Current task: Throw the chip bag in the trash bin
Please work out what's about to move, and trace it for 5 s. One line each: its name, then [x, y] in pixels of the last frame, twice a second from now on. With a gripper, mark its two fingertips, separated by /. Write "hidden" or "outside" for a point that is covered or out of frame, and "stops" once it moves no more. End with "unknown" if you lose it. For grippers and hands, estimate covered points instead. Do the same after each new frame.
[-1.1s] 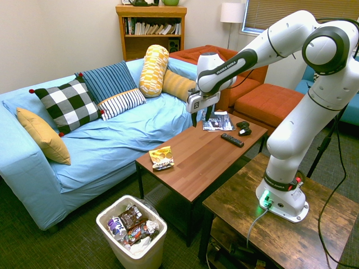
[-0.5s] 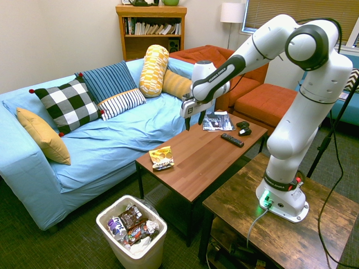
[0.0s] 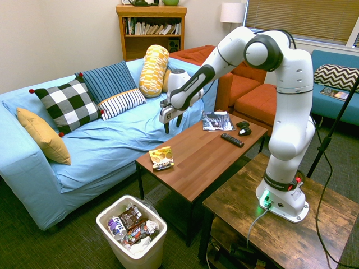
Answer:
yellow chip bag: [162, 158] [162, 158] [162, 158] [162, 158] [163, 159] [162, 159] [159, 159] [145, 173] [143, 191] [144, 208] [143, 215]
robot gripper: [167, 134]/[178, 127] [162, 149]/[171, 141] [161, 154]/[170, 147] [162, 157]/[171, 150] [163, 156]/[168, 151] [164, 154]/[166, 152] [161, 153]/[163, 151] [146, 165]/[148, 163] [143, 183]/[144, 180] [143, 199]/[144, 196] [141, 205]/[143, 203]

